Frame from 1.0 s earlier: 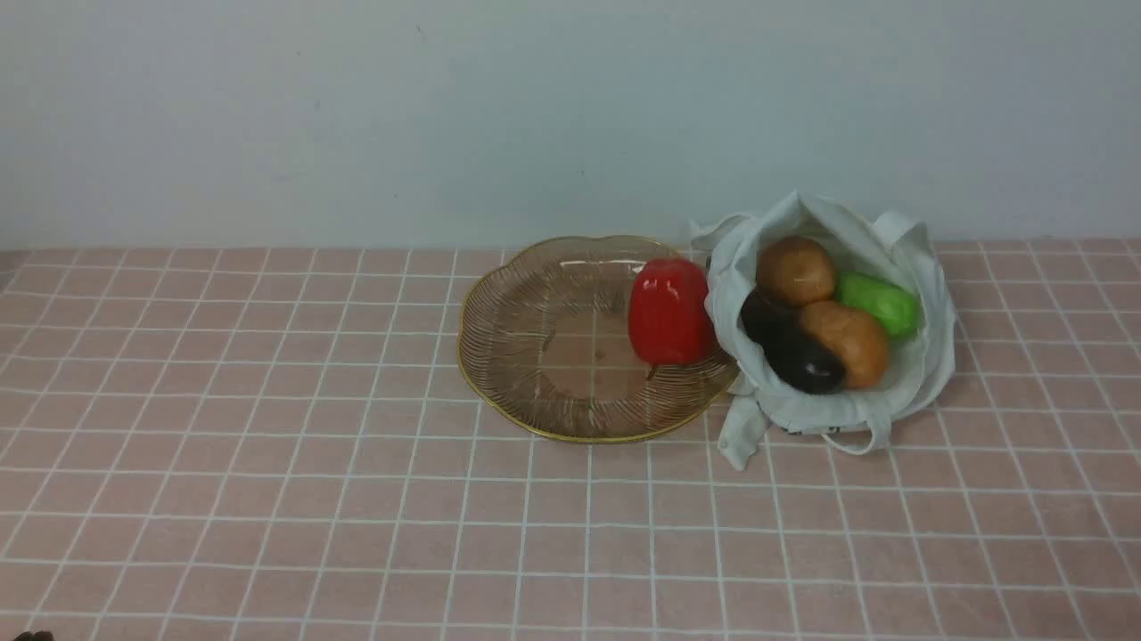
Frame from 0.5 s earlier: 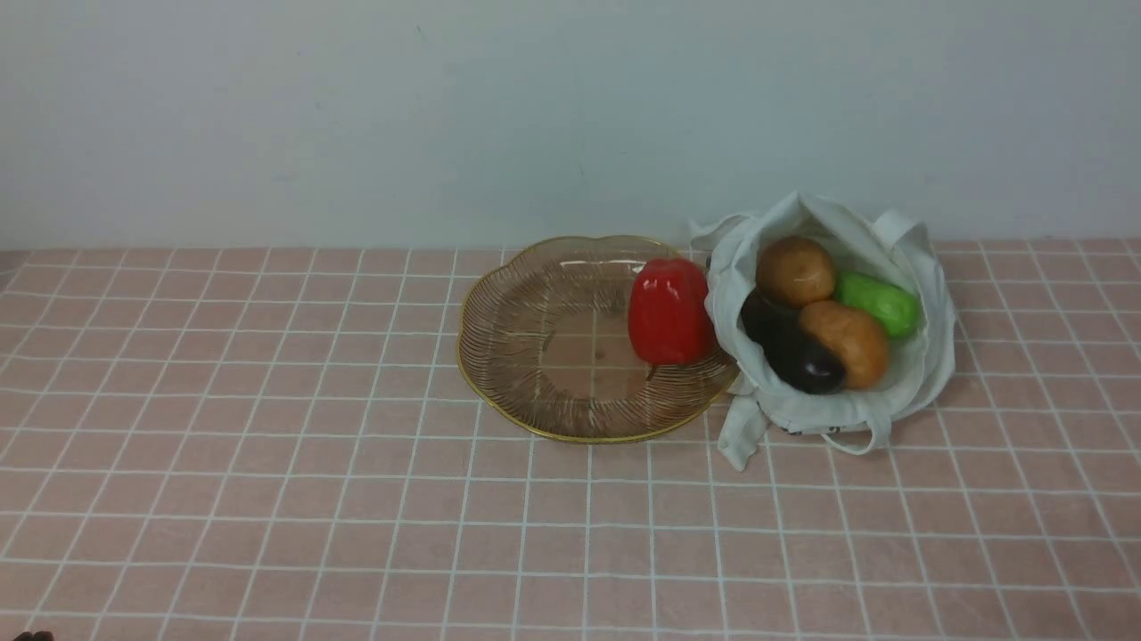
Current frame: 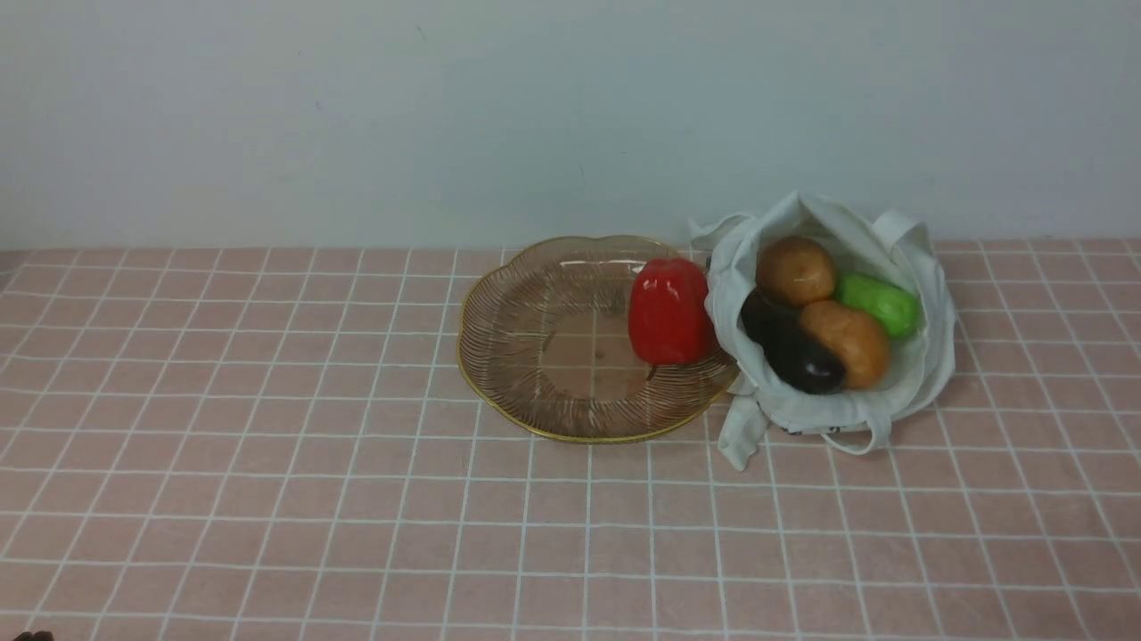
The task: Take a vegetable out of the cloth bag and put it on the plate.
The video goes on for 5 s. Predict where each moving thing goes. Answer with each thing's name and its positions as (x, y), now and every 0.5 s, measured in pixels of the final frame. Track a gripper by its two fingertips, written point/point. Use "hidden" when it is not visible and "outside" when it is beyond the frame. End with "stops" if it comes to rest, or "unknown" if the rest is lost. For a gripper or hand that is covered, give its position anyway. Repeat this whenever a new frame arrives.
large brown potato: (843, 344) (843, 344) (843, 344) (843, 344) (843, 344) (840, 344) (836, 345) (784, 327) (660, 280) (597, 302) (542, 379)
robot's right gripper: outside outside outside outside (1038, 379)/(1081, 379) (849, 319)/(910, 310) (818, 342)/(875, 337) (844, 330)/(898, 322) (697, 236)/(756, 228) (597, 296)/(645, 275) (628, 219)/(697, 181)

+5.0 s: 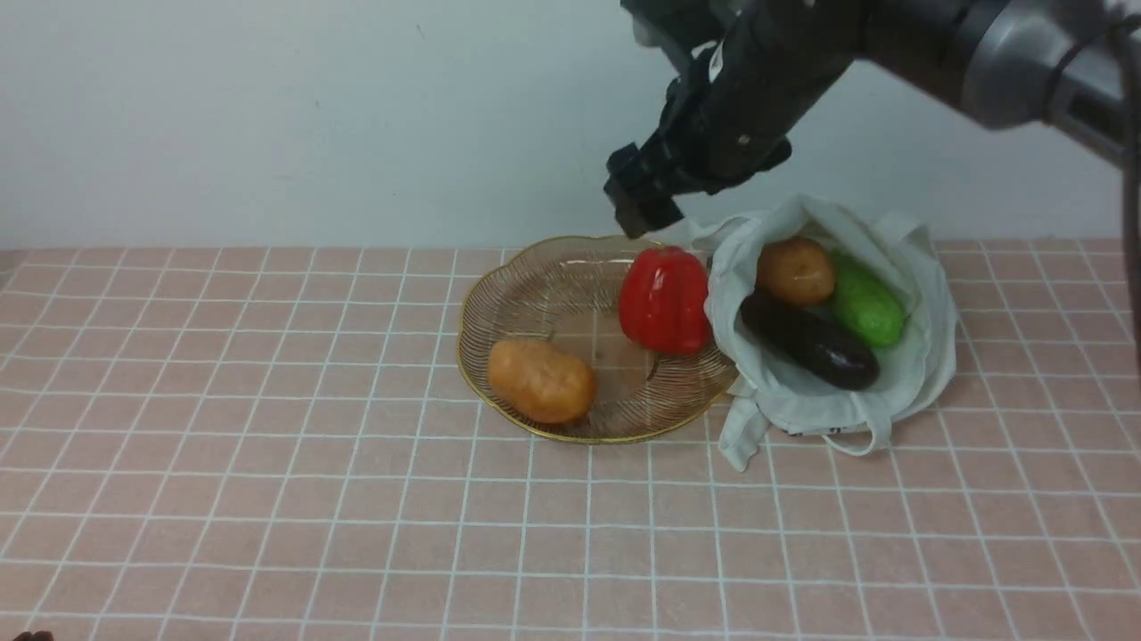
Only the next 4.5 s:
large brown potato: (542, 379) (572, 363) stops
robot's right gripper: (628, 219)/(697, 181) outside (959, 436)/(959, 436) (948, 446)/(949, 446) (984, 458)/(984, 458) outside outside stops

